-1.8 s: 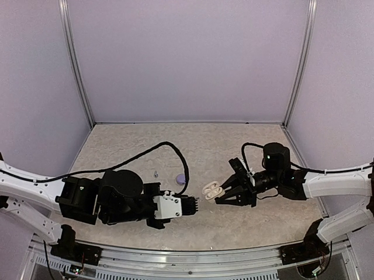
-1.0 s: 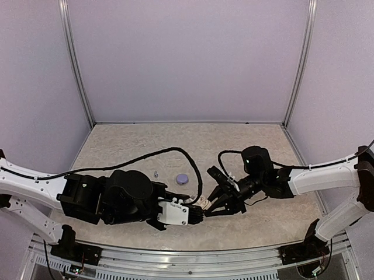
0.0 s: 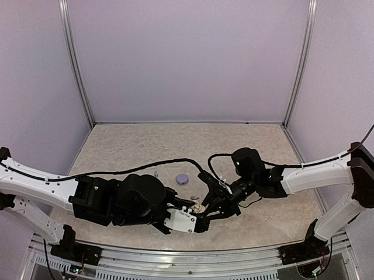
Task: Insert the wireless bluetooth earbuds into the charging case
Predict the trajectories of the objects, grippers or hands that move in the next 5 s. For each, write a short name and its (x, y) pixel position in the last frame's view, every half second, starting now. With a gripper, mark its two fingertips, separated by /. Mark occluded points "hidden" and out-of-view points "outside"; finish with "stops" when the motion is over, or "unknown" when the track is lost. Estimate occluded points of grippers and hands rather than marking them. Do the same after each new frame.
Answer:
white charging case: (198, 208) (198, 208) (197, 209) (197, 210) (197, 211) (206, 186) (213, 166) (215, 162) (215, 163) stops
robot's left gripper: (193, 204)/(192, 210) (194, 204)/(193, 210) (197, 208)/(195, 215) (199, 208)/(196, 218) (202, 209)/(198, 222) (194, 169)/(199, 194) (167, 129)/(187, 152) (198, 145)/(214, 169) (200, 142)/(215, 164) stops
robot's right gripper: (200, 219)/(197, 215) (200, 220)/(197, 216) (200, 223)/(197, 219) (199, 224)/(196, 220) (198, 222)/(196, 218) (202, 203)/(201, 197) (214, 175)/(214, 168) (214, 173)/(214, 167) (214, 174)/(214, 168) stops

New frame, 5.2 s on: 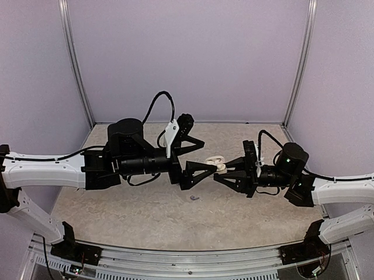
white charging case: (216, 164) (216, 166) (216, 168) (220, 162) (228, 145) (230, 156) (227, 162) stops
robot's left gripper: (203, 144)/(216, 169) (208, 154)/(217, 181) (215, 166)/(221, 199) (205, 154)/(217, 182) (175, 144)/(197, 155) (166, 146)/(189, 153) (163, 153)/(184, 158) (163, 170)/(182, 176) (167, 175)/(178, 188) (175, 172)/(181, 186) (178, 176)/(183, 188)
robot's right gripper: (215, 176)/(215, 169) (216, 178)/(215, 171) (216, 178)/(216, 171) (218, 168)/(219, 163) (229, 149)/(232, 147) (228, 160)/(231, 159) (227, 162)/(232, 162) (231, 156)/(240, 155) (232, 155)/(240, 154) (232, 155)/(239, 152) (233, 150)/(243, 146)

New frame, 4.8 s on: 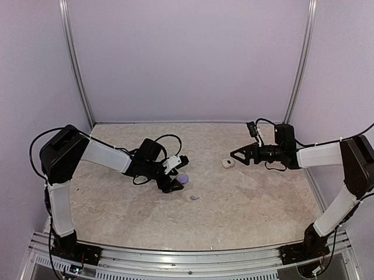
purple charging case: (182, 179) (183, 180) (186, 180) (194, 175) hidden hidden hidden (205, 161) (207, 167) (207, 173) (206, 176)
robot's left gripper: (177, 174)/(182, 188) (180, 177)/(183, 187) (180, 180)/(183, 190) (192, 165)/(197, 178) (197, 160)/(202, 174) (199, 159)/(205, 173) (200, 157)/(207, 172) (198, 157)/(206, 175) (186, 157)/(192, 175) (197, 168)/(199, 181) (201, 173)/(203, 182)
robot's right gripper: (232, 154)/(240, 151) (238, 143)/(249, 139) (241, 145)/(252, 141) (242, 150)/(247, 143) (232, 160)/(234, 152) (213, 167)/(214, 162) (202, 167)/(203, 164) (201, 167)/(201, 165) (208, 170)/(207, 166) (205, 181)/(205, 175) (204, 184)/(204, 178)

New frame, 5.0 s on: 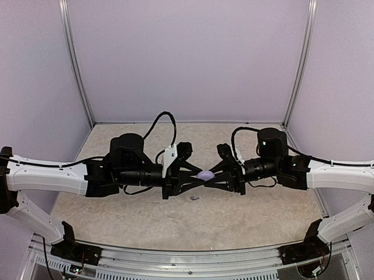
purple charging case: (206, 176) (206, 177) (204, 173) (205, 170) (206, 170) (207, 170) (207, 169) (208, 169) (210, 168) (213, 166) (220, 163)
robot's left gripper: (201, 173)/(203, 182) (204, 173)/(206, 181) (203, 172)/(204, 179) (202, 166)/(204, 173) (204, 167)/(206, 174) (204, 166)/(206, 173) (203, 160)/(206, 173) (199, 155)/(204, 167) (196, 149)/(201, 161) (176, 147)/(184, 159) (174, 177)/(182, 187)
robot's right gripper: (204, 184)/(204, 178) (204, 184)/(204, 178) (207, 185)/(207, 168) (206, 181)/(205, 167) (205, 180)/(204, 169) (204, 180)/(203, 170) (204, 178)/(203, 172) (204, 178)/(204, 172) (206, 179)/(205, 173) (212, 176)/(212, 171) (218, 172)/(218, 167)

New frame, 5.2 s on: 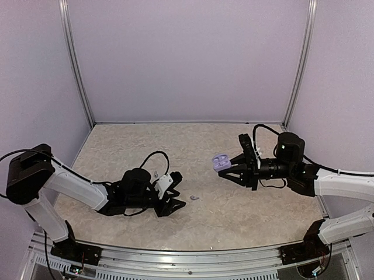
purple charging case: (221, 163) (223, 162) (224, 162) (224, 162) (223, 163) (221, 170) (217, 172) (211, 177) (208, 180) stops
purple earbud: (195, 198) (195, 198) (195, 198) (194, 198) (191, 196) (188, 186) (191, 178) (198, 183) (201, 184) stops
robot's left gripper: (179, 194)/(185, 204) (186, 196)/(190, 206) (191, 195)/(194, 202) (193, 195)/(195, 199) (187, 195)/(188, 199) (184, 185)/(186, 188) (186, 179)/(187, 181) (195, 182)/(196, 184) (197, 183)/(199, 184) stops
robot's right gripper: (220, 172)/(220, 168) (222, 172)/(222, 167) (222, 172)/(222, 167) (222, 172)/(222, 168) (222, 173)/(222, 168) (220, 179)/(221, 174) (214, 181)/(215, 175) (208, 185)/(209, 179) (205, 189)/(206, 182) stops

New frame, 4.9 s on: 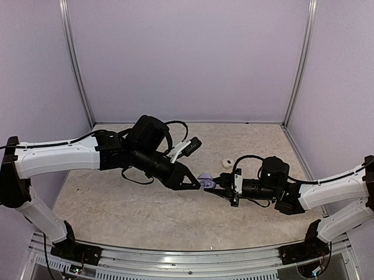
purple charging case: (206, 181) (206, 183) (205, 184) (205, 185) (203, 187) (203, 188) (203, 188) (202, 187) (203, 185) (209, 176) (215, 173)
purple earbud: (202, 185) (202, 186) (203, 187) (203, 187) (202, 189) (202, 191) (202, 191) (201, 189) (202, 187) (205, 179) (211, 176)
robot's left gripper: (197, 185)/(199, 187) (197, 186)/(199, 187) (198, 186)/(200, 188) (198, 187)/(200, 188) (196, 190)/(198, 191) (196, 190)/(199, 191) (195, 191)/(200, 193) (193, 187)/(201, 191) (188, 177)/(199, 187) (165, 160)/(176, 180) (173, 153)/(184, 178)
robot's right gripper: (205, 189)/(206, 183) (204, 191)/(205, 185) (204, 192)/(204, 185) (203, 192)/(204, 185) (201, 195)/(202, 189) (201, 196)/(201, 190) (200, 197)/(201, 191) (200, 196)/(200, 189) (199, 195)/(200, 188) (206, 185)/(207, 178) (210, 184)/(211, 177)

